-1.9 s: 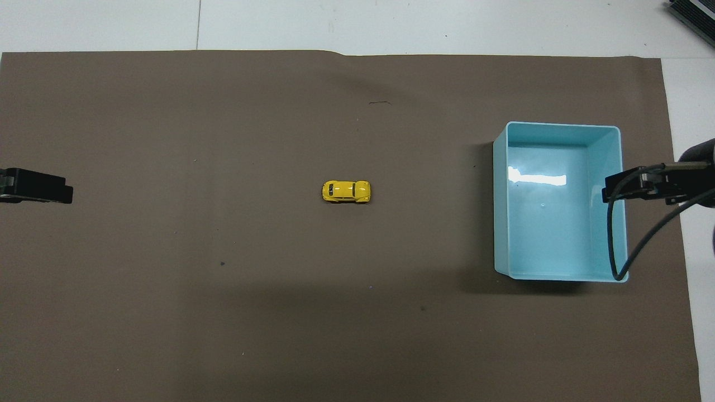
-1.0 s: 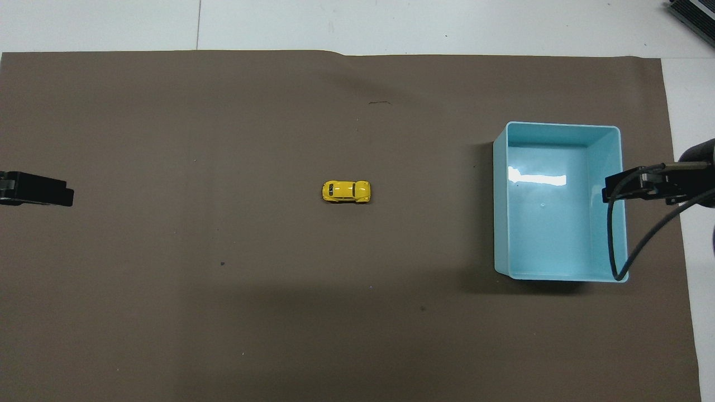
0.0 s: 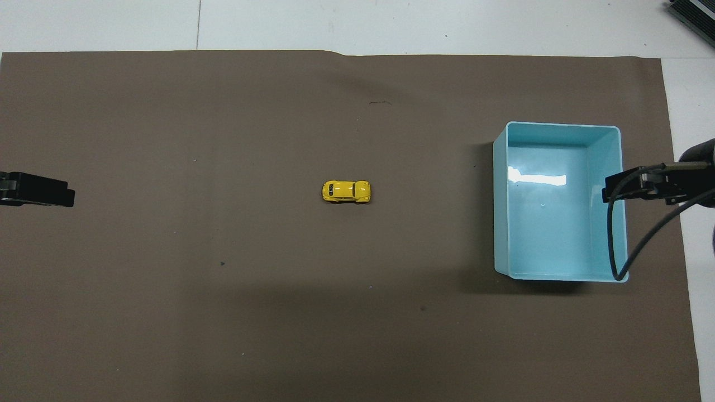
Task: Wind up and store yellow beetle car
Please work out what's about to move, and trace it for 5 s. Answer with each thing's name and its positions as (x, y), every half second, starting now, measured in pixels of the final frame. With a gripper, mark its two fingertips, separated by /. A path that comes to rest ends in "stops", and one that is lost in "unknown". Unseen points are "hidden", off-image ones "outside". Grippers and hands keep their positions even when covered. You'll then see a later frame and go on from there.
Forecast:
robot's left gripper: (70, 198)/outside (71, 195)/outside (83, 178)/(15, 196) (115, 159)/(61, 195) (139, 136)/(103, 185) (171, 125)/(156, 180) (213, 130)/(211, 182) (252, 139)/(256, 186) (262, 136)/(267, 181) (276, 138)/(288, 180) (309, 148)/(322, 189)

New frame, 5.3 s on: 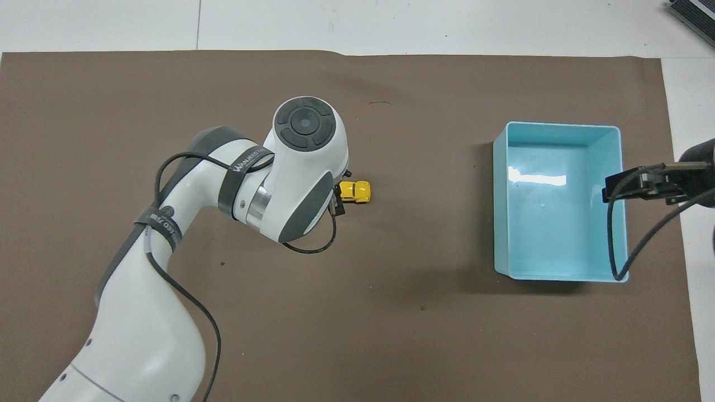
yellow toy beetle car: (346, 192) (346, 192) (346, 192) (347, 191) (337, 191) (312, 190) (292, 188) (256, 184) (253, 185) (327, 186) (462, 187)
robot's left gripper: (331, 165)/(343, 204) (339, 165)/(350, 202) (342, 174)/(348, 199) (343, 179)/(347, 195) (331, 179)/(335, 196) (300, 178)/(303, 194) (262, 174)/(265, 190) (250, 172)/(252, 188) (231, 145)/(236, 184) (229, 139)/(233, 181) (225, 129)/(229, 174)

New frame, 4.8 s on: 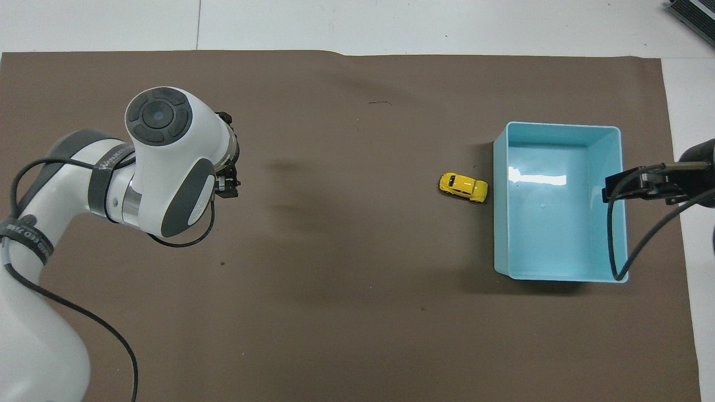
robot's left gripper: (230, 136)/(234, 179) (194, 109)/(189, 159) (187, 107)/(160, 153) (165, 124)/(114, 148) (116, 144)/(55, 148) (62, 173)/outside (43, 206)/outside (53, 208)/outside (48, 210)/outside stops
robot's right gripper: (665, 197)/(607, 195) (665, 197)/(607, 195) (665, 197)/(607, 195) (665, 197)/(607, 195) (668, 193)/(611, 190) (651, 186)/(595, 185) (612, 171)/(561, 170) (571, 164)/(525, 156) (543, 174)/(502, 149) (520, 186)/(492, 147) (496, 187)/(485, 142)

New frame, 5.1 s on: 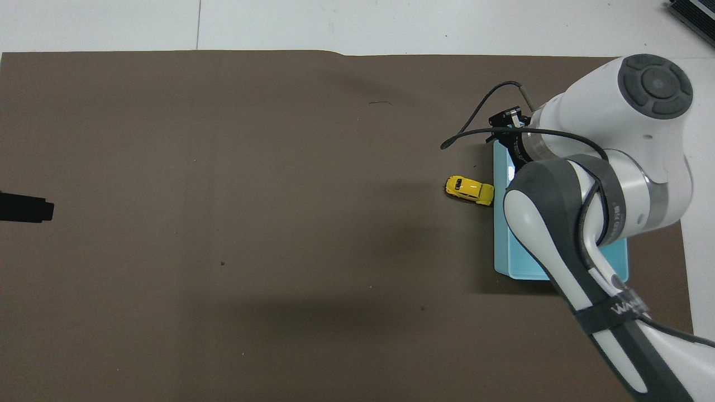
yellow toy beetle car: (469, 190) (469, 190) (469, 190) (469, 190) (469, 190) (467, 189) (450, 188) (441, 188) (456, 189) (478, 191) (510, 188)
robot's right gripper: (487, 187)/(480, 142) (477, 189)/(476, 146) (473, 198)/(473, 158) (470, 204)/(470, 167) (466, 201)/(467, 178) (465, 198)/(465, 180) (449, 195)/(447, 176) (442, 195)/(437, 175) (457, 196)/(447, 177) (486, 197)/(471, 181) (525, 193)/(505, 181)

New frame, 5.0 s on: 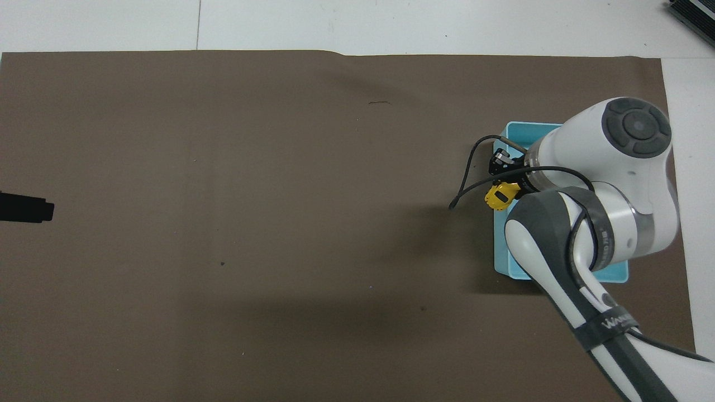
yellow toy beetle car: (509, 188) (514, 188) (566, 200) (567, 203) (557, 216) (552, 216) stops
robot's right gripper: (524, 193)/(505, 181) (554, 194)/(534, 186) (573, 201)/(552, 199) (575, 211)/(556, 210) (567, 217)/(548, 217) (559, 216)/(541, 216) (571, 207)/(533, 208) (580, 196)/(540, 198) (595, 191)/(551, 187) (608, 187)/(558, 183) (613, 190)/(561, 188)

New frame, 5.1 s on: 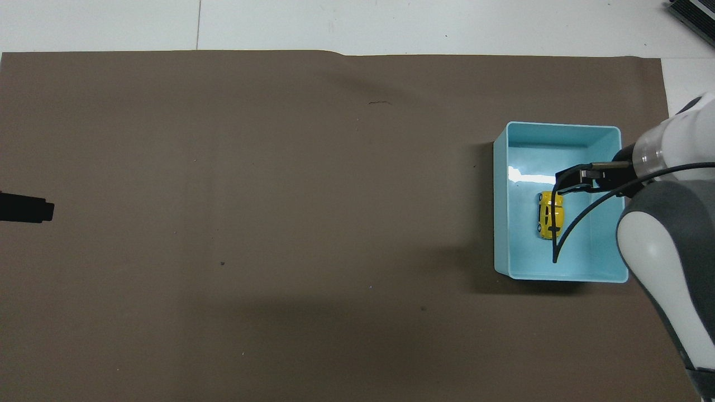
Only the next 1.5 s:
robot's right gripper: (617, 190)/(564, 189) (647, 192)/(588, 190) stops

